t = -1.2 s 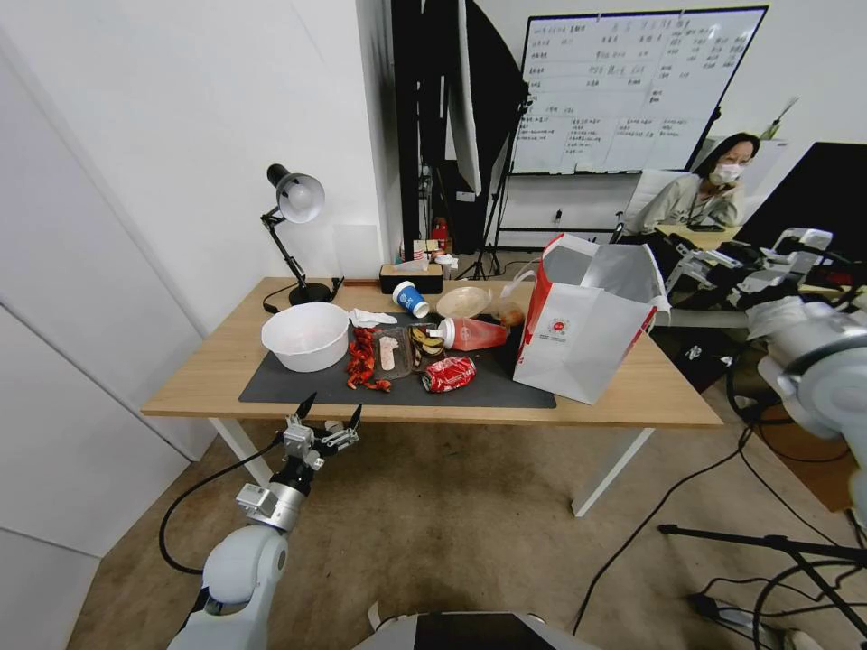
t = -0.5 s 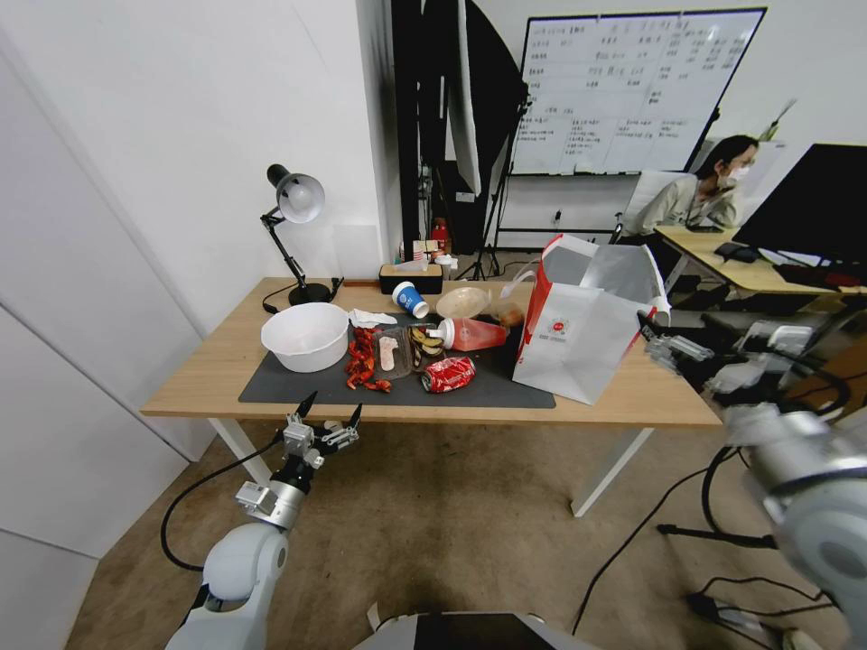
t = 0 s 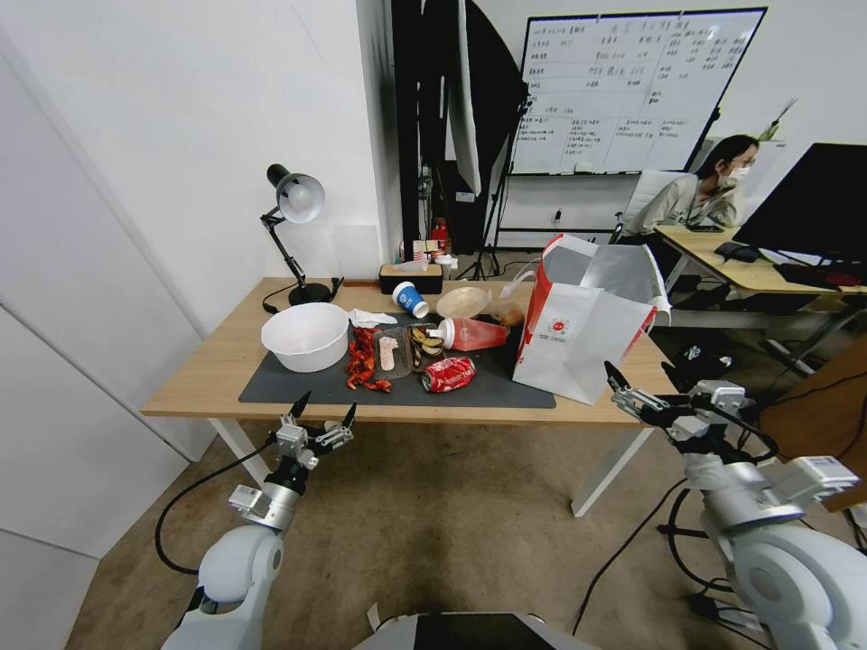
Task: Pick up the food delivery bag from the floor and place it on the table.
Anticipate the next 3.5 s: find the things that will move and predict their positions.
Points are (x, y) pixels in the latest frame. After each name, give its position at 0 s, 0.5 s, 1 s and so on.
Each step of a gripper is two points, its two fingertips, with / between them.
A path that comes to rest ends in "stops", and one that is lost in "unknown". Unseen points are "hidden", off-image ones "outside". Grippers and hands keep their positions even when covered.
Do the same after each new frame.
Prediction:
left gripper: (310, 390)/(356, 402) (308, 393)/(354, 404) (308, 396)/(354, 406) (302, 398)/(349, 406) (295, 400)/(343, 405) stops
right gripper: (604, 360)/(661, 362) (593, 391)/(643, 387) (592, 400)/(641, 397) (594, 401)/(643, 398) stops

